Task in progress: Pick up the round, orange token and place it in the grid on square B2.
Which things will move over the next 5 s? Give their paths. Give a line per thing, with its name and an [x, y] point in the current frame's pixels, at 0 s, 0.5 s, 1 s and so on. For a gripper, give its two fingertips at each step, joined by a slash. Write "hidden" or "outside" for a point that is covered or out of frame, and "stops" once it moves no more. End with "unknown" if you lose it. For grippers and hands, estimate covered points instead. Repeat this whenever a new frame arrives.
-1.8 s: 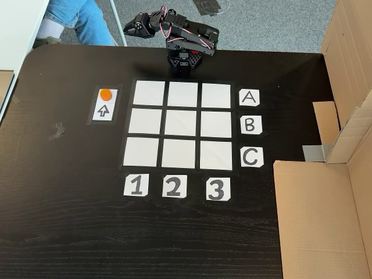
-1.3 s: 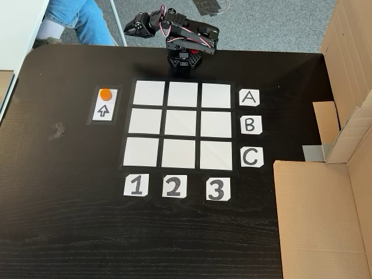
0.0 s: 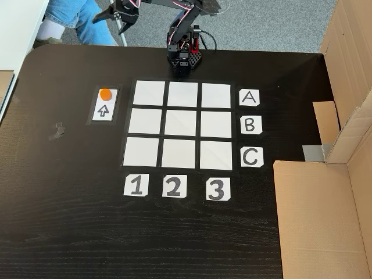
round orange token: [105, 94] [105, 94] [105, 94] [105, 94] [105, 94] [105, 94] [105, 94] [109, 92] [107, 88] [104, 77] [116, 70]
gripper: [118, 33]/[94, 26] [112, 39]/[78, 43] [112, 54]/[79, 63] [118, 68]/[86, 80] [118, 78]/[87, 92] [117, 84]/[87, 100] [116, 88]/[86, 103] [115, 93]/[108, 97] [114, 92]/[106, 95] [110, 79]/[103, 82] [123, 73]/[118, 75]

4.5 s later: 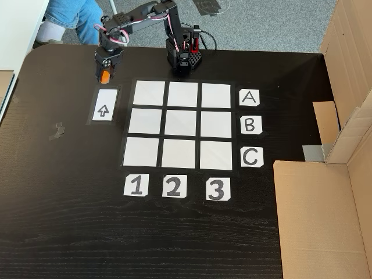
round orange token: [104, 77] [116, 70] [149, 75] [160, 87] [172, 99] [176, 108] [178, 115] [179, 118] stops
gripper: [110, 79]/[103, 82] [123, 73]/[118, 75] [155, 79]/[153, 82] [169, 90]/[167, 95] [177, 99]/[176, 105] [179, 105]/[178, 112] [181, 113]/[181, 120] [183, 116]/[182, 126] [184, 110]/[181, 133] [169, 97]/[159, 111] [135, 74]/[133, 73]

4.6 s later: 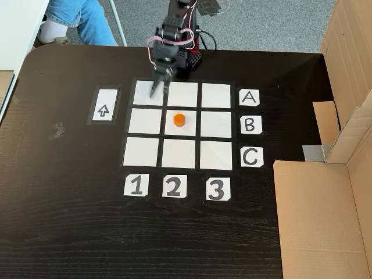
gripper: [163, 93]/[150, 103] [130, 66]/[130, 66] [127, 47]/[127, 47] stops

